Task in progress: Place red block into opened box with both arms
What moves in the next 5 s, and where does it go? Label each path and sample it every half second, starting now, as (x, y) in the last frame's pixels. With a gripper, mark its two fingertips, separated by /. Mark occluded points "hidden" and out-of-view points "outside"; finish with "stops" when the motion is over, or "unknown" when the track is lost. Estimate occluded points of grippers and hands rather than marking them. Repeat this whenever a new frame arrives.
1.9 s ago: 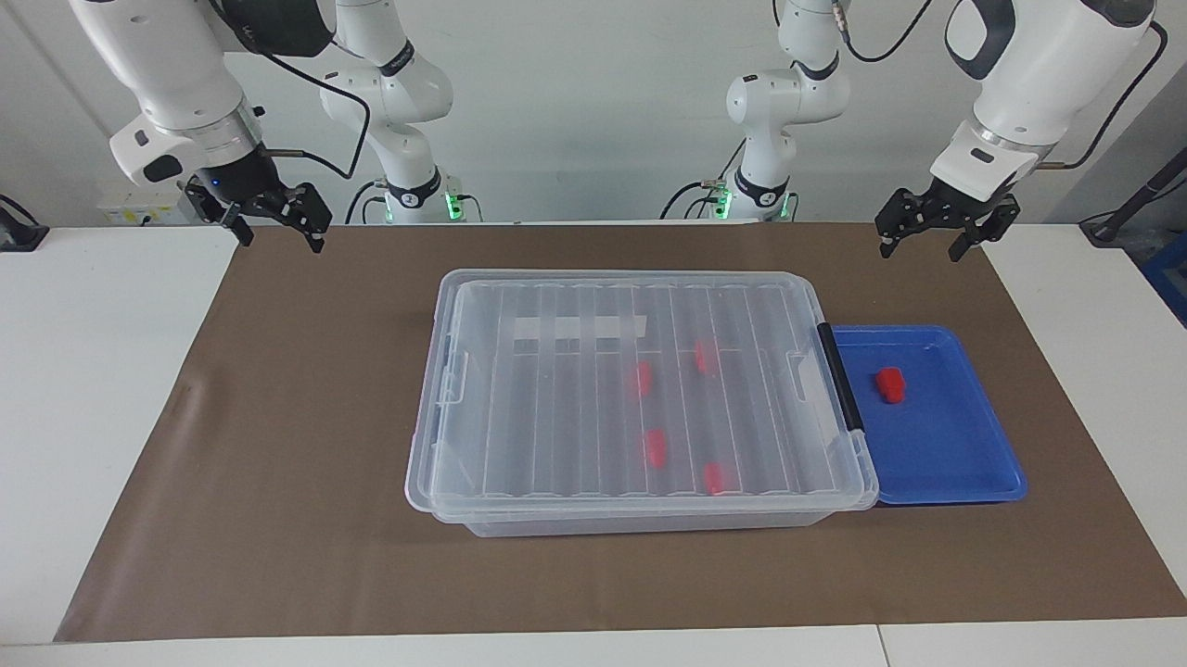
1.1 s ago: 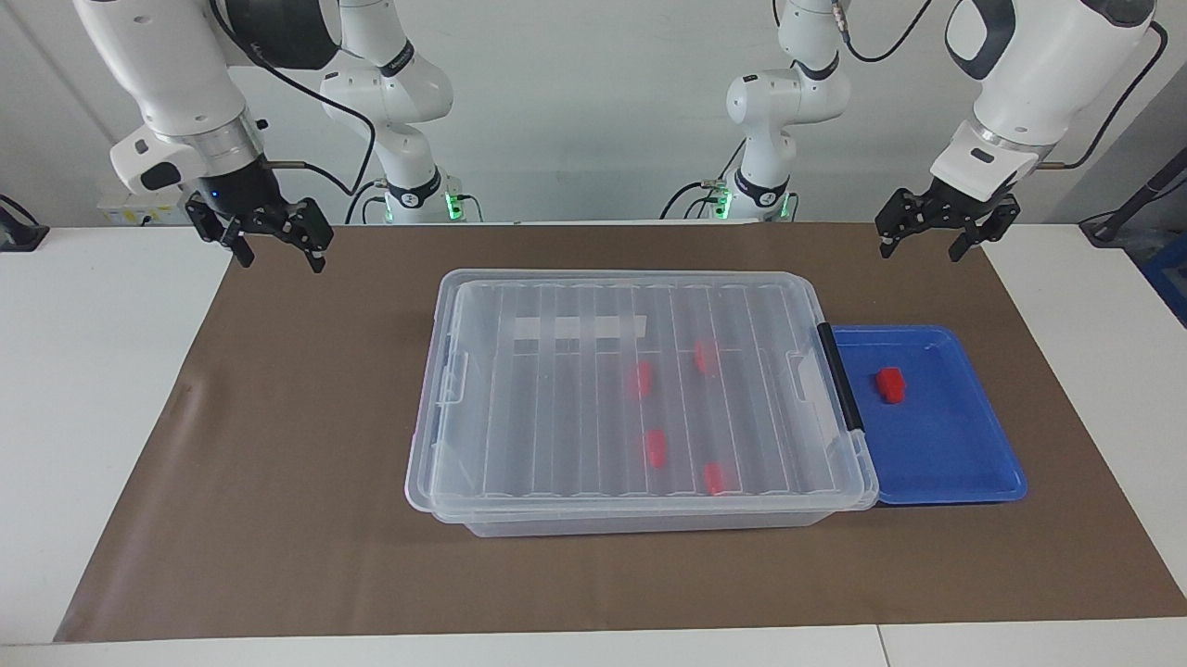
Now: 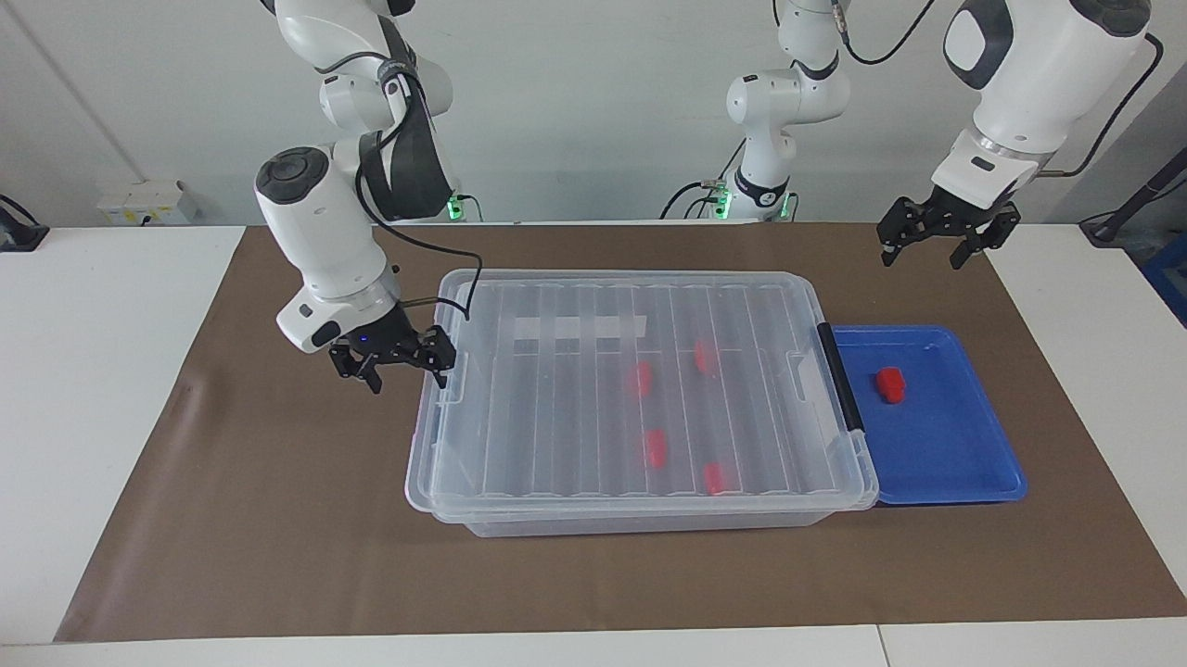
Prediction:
clear plastic box lid: (634, 387) (633, 387) (606, 387) (573, 389) (545, 389) (517, 388) (501, 387) (494, 387) stops
red block: (890, 384) (890, 384) (890, 384) (890, 384) (890, 384) (890, 384) (890, 384) (895, 384) (907, 384) (917, 349) (863, 324)
robot's left gripper: (891, 260)/(955, 262) (902, 283)/(963, 283) (910, 314)/(967, 311) (914, 345)/(968, 340) (905, 366)/(954, 360) (886, 384)/(932, 378) (878, 384)/(923, 379) (881, 387)/(906, 385) (892, 388)/(909, 386) (906, 350)/(924, 348) (849, 322)/(868, 316)
robot's right gripper: (380, 388)/(440, 383) (374, 396)/(434, 392) (354, 397)/(415, 396) (318, 399)/(379, 401) (286, 396)/(349, 400) (259, 393)/(323, 397) (238, 387)/(303, 391) (230, 384)/(296, 389) (223, 380)/(291, 385) (226, 318)/(293, 329) (232, 250)/(297, 261)

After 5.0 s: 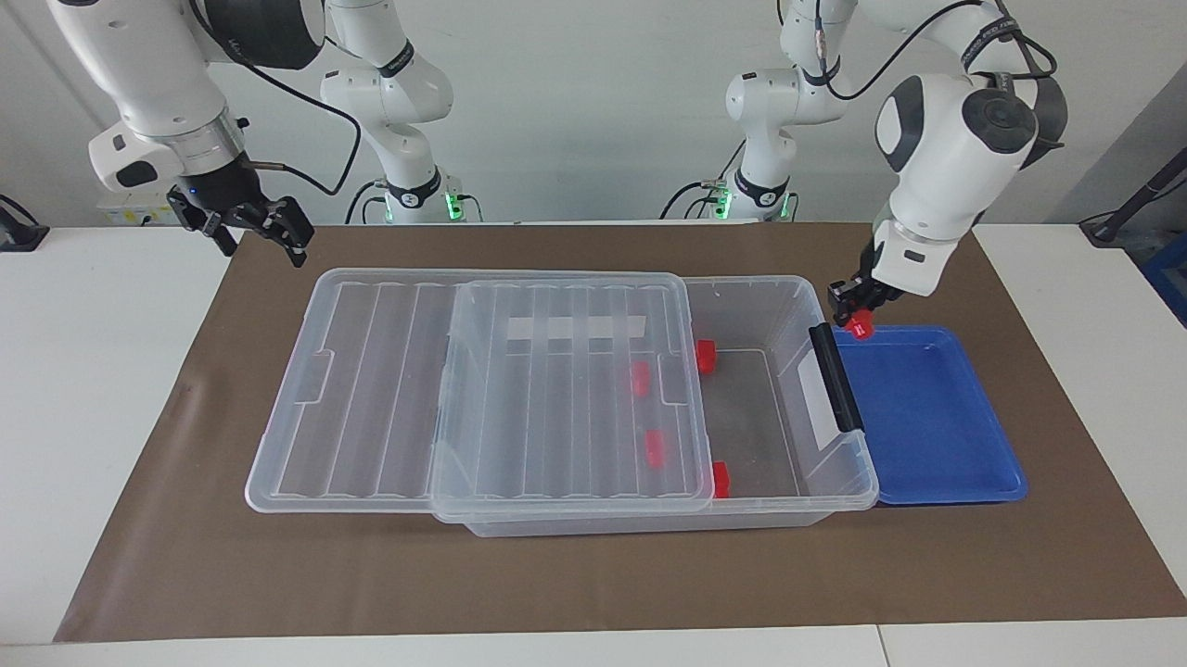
red block: (859, 322) (800, 324) (753, 359) (745, 383) (741, 408) stops
robot's left gripper: (843, 321)/(862, 315) (770, 329)/(787, 322) (743, 361)/(760, 356) (730, 395)/(748, 390) (728, 417)/(745, 412) (722, 421)/(750, 413) (721, 415)/(764, 401) (733, 390)/(778, 374) (757, 363)/(805, 341) (842, 310)/(898, 293) (895, 288)/(956, 281)
robot's right gripper: (233, 251)/(298, 262) (237, 251)/(302, 260) (243, 250)/(308, 257) (244, 248)/(308, 256) (243, 248)/(308, 256) (243, 248)/(308, 256) (243, 248)/(308, 256) (244, 248)/(308, 256) (243, 249)/(308, 256) (239, 266)/(286, 270) (248, 338)/(249, 338)

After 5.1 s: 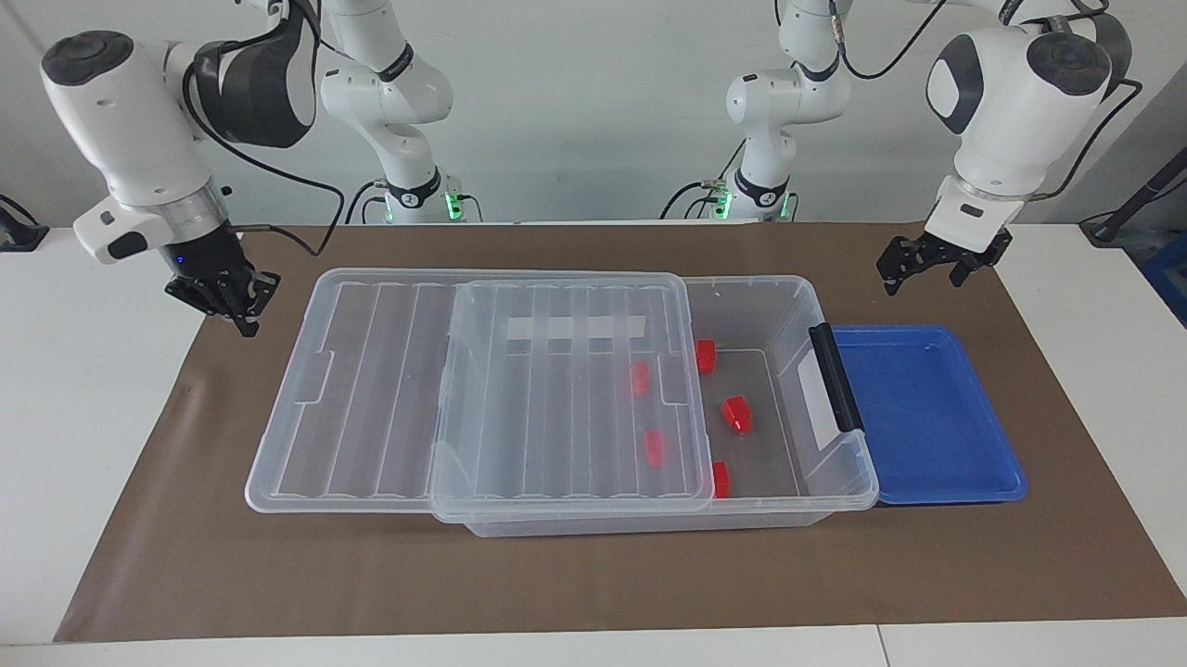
clear plastic box lid: (490, 387) (490, 387) (503, 387) (541, 387) (580, 387) (611, 387) (619, 387) stops
robot's left gripper: (895, 288)/(956, 281) (889, 287)/(951, 282) (886, 272)/(949, 267) (871, 273)/(931, 271) stops
robot's right gripper: (245, 350)/(245, 350) (259, 398)/(260, 398) (289, 401)/(290, 400) (334, 400)/(334, 400) (388, 395)/(389, 395) (407, 392)/(408, 392) (413, 391)/(413, 390) (418, 390)/(418, 389) (404, 391)/(418, 389) (321, 356)/(384, 359) (250, 253)/(315, 263)

